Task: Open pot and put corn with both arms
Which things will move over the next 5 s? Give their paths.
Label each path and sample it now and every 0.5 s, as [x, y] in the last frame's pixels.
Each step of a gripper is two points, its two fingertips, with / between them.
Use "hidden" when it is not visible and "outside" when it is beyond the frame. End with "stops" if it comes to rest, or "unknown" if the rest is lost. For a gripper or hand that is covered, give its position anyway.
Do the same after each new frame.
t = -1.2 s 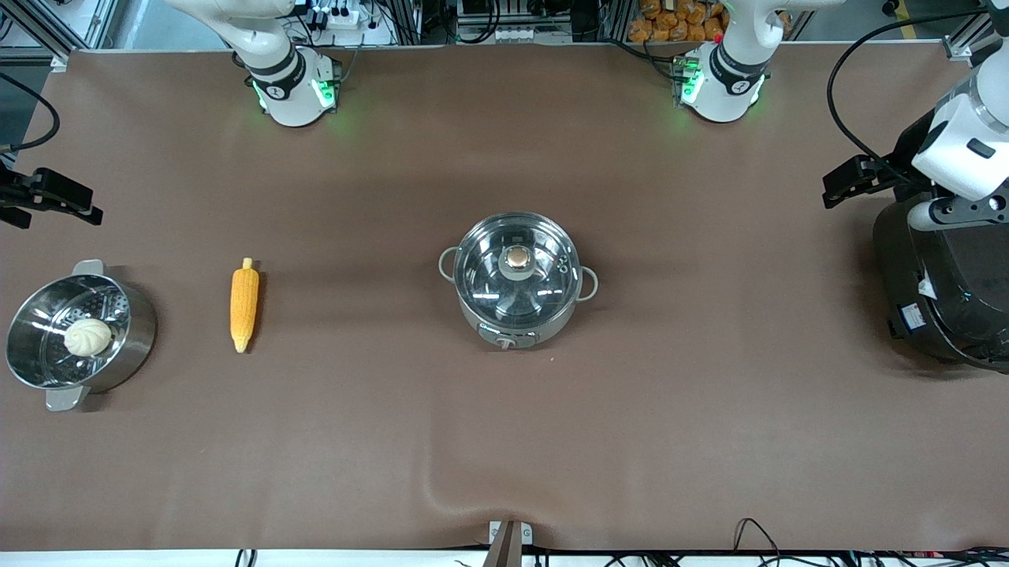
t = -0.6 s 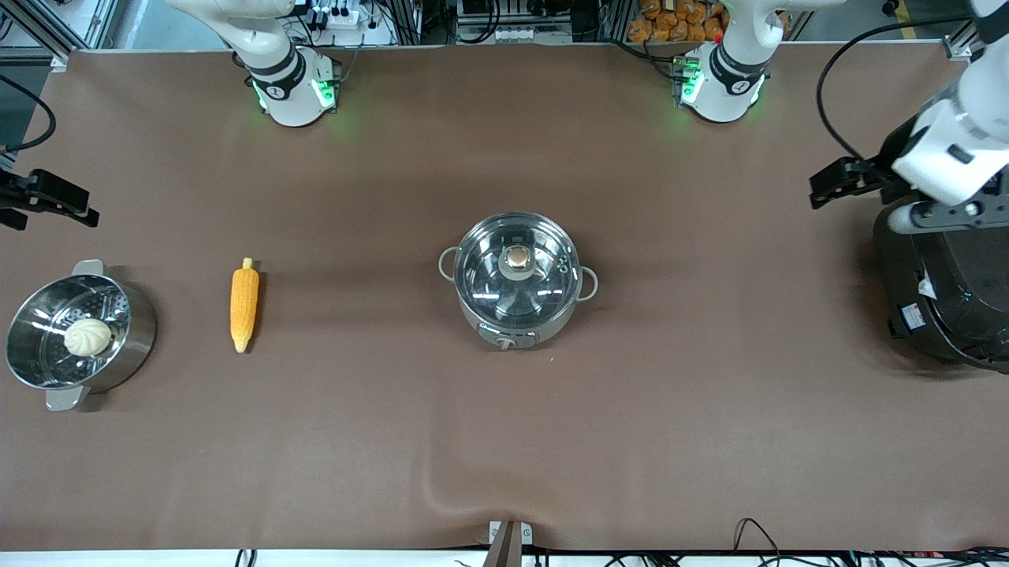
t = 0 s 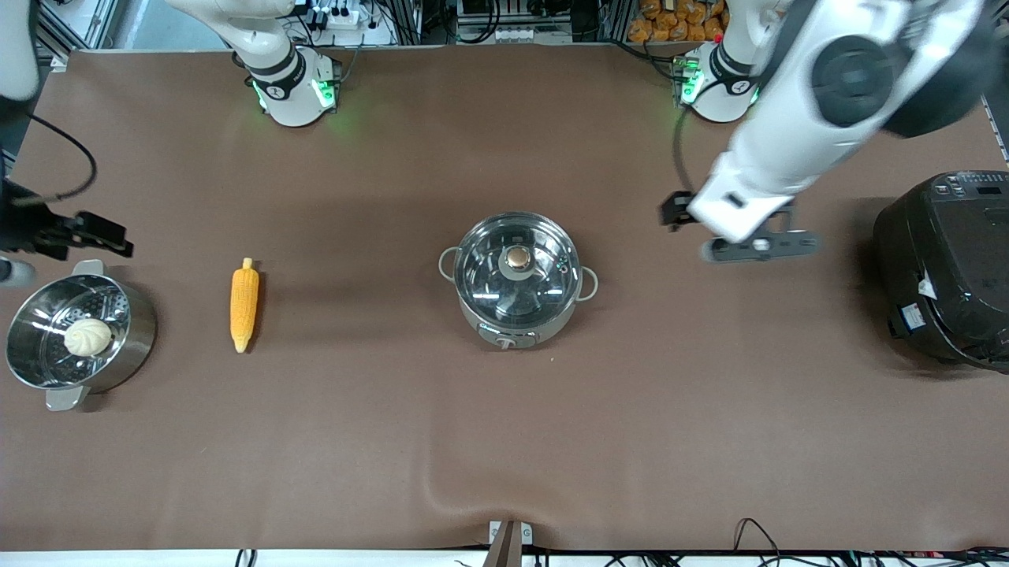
yellow corn cob: [244, 304] [244, 304] [244, 304] [244, 304] [243, 303] [227, 293] [262, 273] [401, 260] [510, 261] [512, 268] [512, 269]
glass pot lid with knob: [517, 268] [517, 268] [517, 268] [517, 268] [517, 268] [522, 270] [586, 263] [712, 254] [779, 274] [757, 293] [736, 292]
robot's left gripper: [672, 227]/[731, 222] [555, 247]/[606, 235] [505, 264]/[550, 249] [497, 266]/[541, 253] [503, 266]/[533, 256] [505, 266]/[529, 259] [558, 250]/[585, 243] [728, 246]/[760, 244] [790, 279]/[819, 279] [751, 289]/[775, 290] [734, 287]/[756, 289]
robot's right gripper: [71, 255]/[130, 252] [136, 295]/[185, 293] [195, 311]/[237, 311] [225, 315]/[262, 314] [234, 305]/[251, 305] [217, 295]/[232, 295] [243, 283]/[261, 283] [405, 254]/[422, 256] [505, 257]/[521, 260] [489, 266]/[525, 273] [353, 288]/[403, 301]

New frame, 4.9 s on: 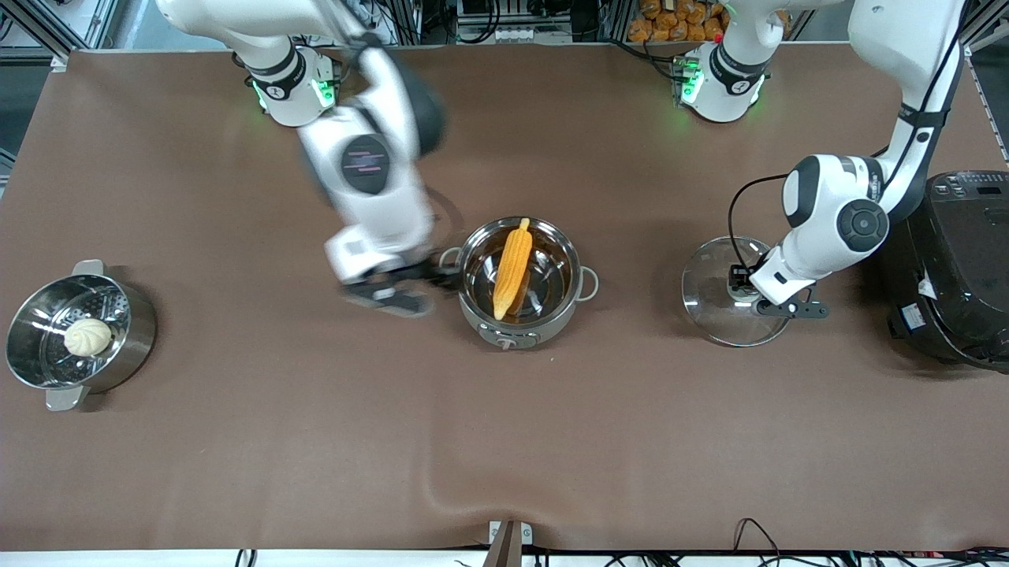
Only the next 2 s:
robot's left gripper: [736, 287]/[758, 288] [732, 293]/[758, 294] [775, 281]/[827, 281] [822, 213]/[887, 207] [822, 193]/[888, 187]
robot's right gripper: [394, 281]/[442, 294] [208, 288]/[261, 297] [88, 257]/[149, 259] [59, 249]/[122, 248] [29, 189]/[98, 190]

